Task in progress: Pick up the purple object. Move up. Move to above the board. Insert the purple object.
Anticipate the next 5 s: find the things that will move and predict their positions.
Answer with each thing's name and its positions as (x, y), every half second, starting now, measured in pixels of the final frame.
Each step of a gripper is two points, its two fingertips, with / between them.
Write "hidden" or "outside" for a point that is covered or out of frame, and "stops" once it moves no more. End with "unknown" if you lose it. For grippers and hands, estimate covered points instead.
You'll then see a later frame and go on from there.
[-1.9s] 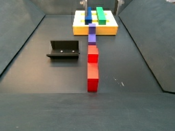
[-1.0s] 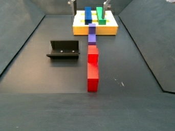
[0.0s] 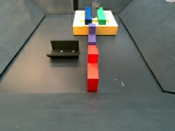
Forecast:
purple three-pronged block: (92, 38) (92, 38) (92, 38) (92, 38) (92, 38) (92, 38) (92, 38) (93, 36) (93, 35) (94, 32) (96, 20)
gripper: (75, 9)/(92, 16) (79, 9)/(89, 16) (83, 9)/(87, 17) (87, 18)/(88, 26) (90, 22)/(90, 30) (91, 25)/(91, 34) (91, 28)/(91, 33) (92, 27)/(93, 31) (92, 25)/(93, 28) (93, 25)/(93, 29) (94, 14)/(95, 18)

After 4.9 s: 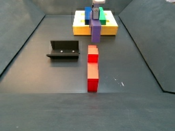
purple three-pronged block: (95, 25) (98, 3) hidden hidden hidden hidden hidden hidden (91, 1) (93, 1) (94, 3)
gripper: (94, 15)/(95, 18) outside outside outside outside outside outside outside outside outside outside

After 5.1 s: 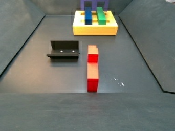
purple three-pronged block: (94, 3) (95, 5) (95, 6) (94, 6) (94, 7) (94, 7) (94, 6) (94, 6) (94, 7) (95, 6) (94, 8)
gripper: outside outside (91, 0)/(98, 1) (91, 1)/(97, 1) (90, 0)/(97, 1) (90, 1)/(97, 1) (90, 1)/(97, 1) (90, 1)/(97, 1) (90, 1)/(97, 2) stops

